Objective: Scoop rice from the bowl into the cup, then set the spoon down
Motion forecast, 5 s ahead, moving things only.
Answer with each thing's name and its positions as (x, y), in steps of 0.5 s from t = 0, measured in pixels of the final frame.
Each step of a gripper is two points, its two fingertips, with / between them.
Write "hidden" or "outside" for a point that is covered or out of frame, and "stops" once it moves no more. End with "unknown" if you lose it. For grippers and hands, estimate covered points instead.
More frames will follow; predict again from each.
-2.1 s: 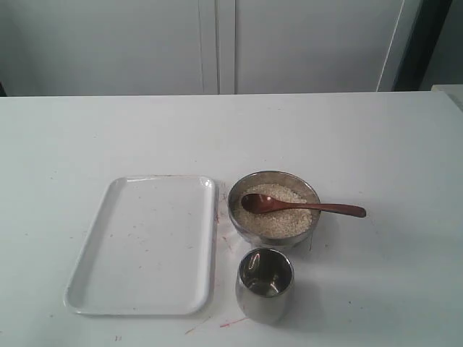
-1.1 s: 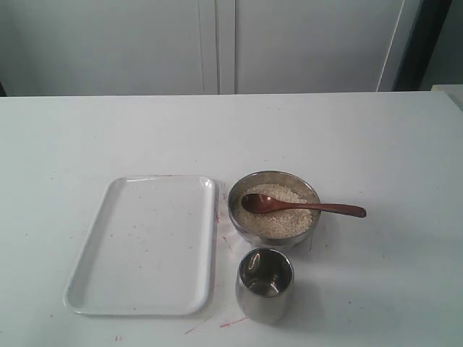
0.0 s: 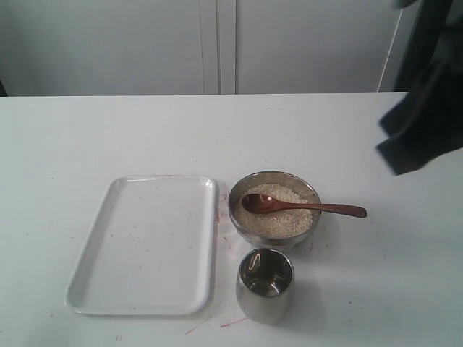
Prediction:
robot's right gripper: (388, 129)/(388, 129) (342, 151)/(342, 151) (355, 167)/(355, 167) (348, 191)/(363, 178) (331, 216)/(353, 194) (331, 219)/(348, 193) (331, 219)/(342, 189) (328, 222)/(340, 193) (323, 228)/(335, 201) (325, 224)/(334, 205) (326, 225)/(331, 216)

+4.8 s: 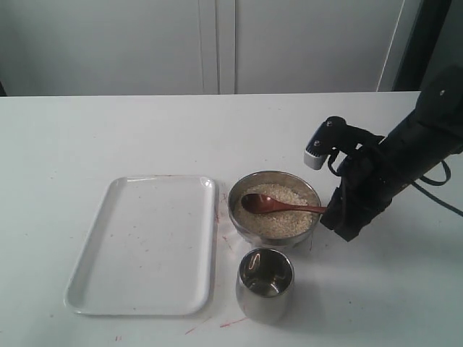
brown wooden spoon: (301, 207) (309, 190) (324, 198) (340, 224) hidden hidden hidden hidden hidden hidden (297, 224)
robot's right gripper: (326, 225)/(332, 211) (324, 215)/(329, 207) (377, 219)/(390, 210) (377, 237)/(385, 223) (350, 209)/(354, 195) (339, 208)/(342, 195) (328, 206)/(331, 193) (337, 212)/(341, 199) (338, 218)/(342, 205) (329, 229)/(333, 216) (314, 246)/(320, 235)

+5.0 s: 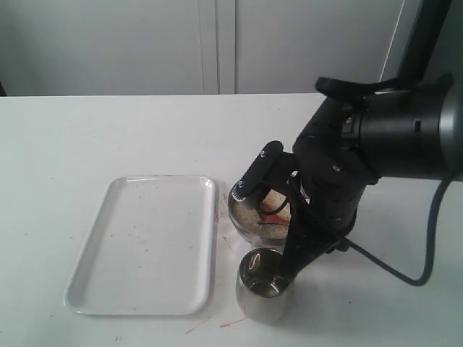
brown wooden spoon: (297, 224) (297, 215) (295, 196) (329, 173) (397, 182) (416, 269) (402, 288) (360, 291) (337, 289) (334, 283) (335, 276)
robot's right gripper: (314, 246)/(320, 235) (316, 238)/(324, 229) (313, 222)/(322, 213) (351, 206)/(362, 195) (455, 223)/outside (461, 334)/outside outside/(452, 334) (402, 345)/(412, 330) (370, 337)/(380, 321) (360, 320)/(370, 304) (365, 311)/(374, 294)

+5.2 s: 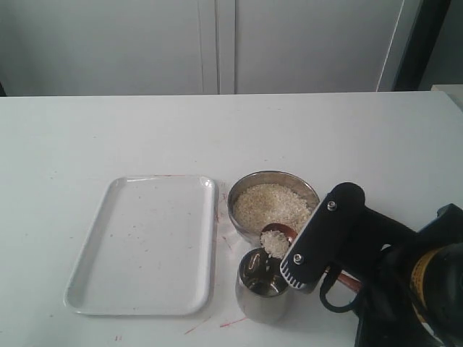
brown wooden spoon: (336, 274) (336, 266) (338, 261) (338, 251) (339, 246) (339, 240) (339, 236) (340, 232) (337, 225) (340, 217) (337, 265)
robot's right gripper: (366, 309)/(375, 293) (373, 299)/(381, 282) (377, 290)/(383, 272) (381, 276)/(385, 258) (381, 275)/(384, 256) (382, 267)/(384, 248) (386, 255)/(387, 236) (387, 251)/(386, 232) (380, 233)/(377, 214) (386, 220)/(381, 202) (367, 302)/(379, 288)

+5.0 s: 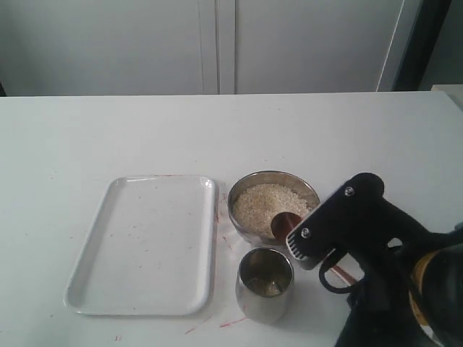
brown wooden spoon: (336, 269) (267, 229) (197, 189) (151, 204) (147, 210) (148, 217) (150, 225) (151, 229) stops
robot's right gripper: (363, 310)/(376, 297) (290, 320)/(307, 313) (207, 212)/(224, 210) (138, 234)/(152, 236) (137, 236)/(150, 237) (148, 241)/(160, 242) (144, 249)/(157, 248) (144, 251)/(156, 251) (134, 252)/(165, 251) (104, 227)/(141, 213) (231, 201)/(268, 180)

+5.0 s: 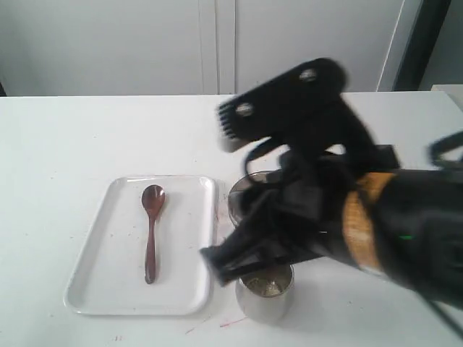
robot's right gripper: (231, 201)/(268, 180) (435, 167)/outside (444, 126)/outside (453, 40)/outside outside outside outside outside outside outside outside

